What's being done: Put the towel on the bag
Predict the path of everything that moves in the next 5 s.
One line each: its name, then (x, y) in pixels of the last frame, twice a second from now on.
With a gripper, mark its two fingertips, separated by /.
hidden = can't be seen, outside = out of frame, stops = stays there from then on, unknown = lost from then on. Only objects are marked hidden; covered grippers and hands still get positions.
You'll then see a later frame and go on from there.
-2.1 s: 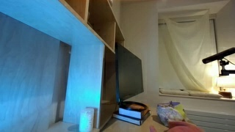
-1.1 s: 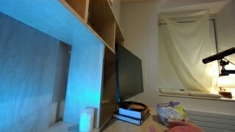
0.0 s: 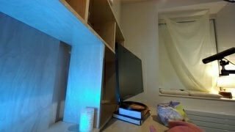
pink towel: (180, 130) (180, 130) (180, 130) (180, 130) (180, 130) (180, 130) (180, 130) (180, 130) (180, 130) (178, 130) (174, 129)
gripper: outside outside outside (228, 76)/(224, 73) (226, 101)/(216, 105) (227, 110)/(211, 116) (230, 116)/(213, 123) (230, 122)/(213, 129) outside outside outside

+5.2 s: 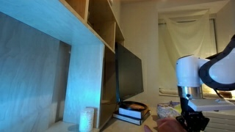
pink towel: (173, 129) (182, 125) (188, 119) (194, 120) (196, 117) (197, 115) (197, 111) (203, 113) (216, 118) (210, 116) (201, 106)
gripper: outside (184, 113)/(182, 113) (189, 101)/(187, 100) (195, 103)/(193, 102) (194, 97)/(192, 97) (193, 93)/(191, 92) (191, 86)/(189, 86) (201, 91)/(198, 90) (222, 99)/(219, 98) (206, 98)/(204, 98) (190, 92)/(189, 91)

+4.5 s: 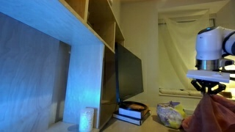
pink towel: (211, 117) (202, 107) (192, 96) (184, 85) (172, 81) (172, 91) (171, 92) (171, 86) (170, 87) (170, 90) (169, 94)
gripper: (208, 99)/(206, 98) (191, 93)/(189, 92) (187, 78)/(186, 78) (181, 69)/(180, 69) (172, 65)/(171, 64) (171, 76)/(169, 75) (170, 76)/(169, 75) (170, 70)/(169, 70) (168, 64)/(168, 63) (167, 66)/(167, 65) (167, 77)/(166, 77)

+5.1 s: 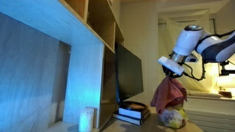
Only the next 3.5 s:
pink towel: (169, 94) (169, 101) (168, 107) (167, 113) stops
gripper: (168, 79)/(166, 78) (170, 86)/(167, 84) (177, 98)/(165, 93) (191, 102)/(170, 97) (206, 102)/(184, 99) stops

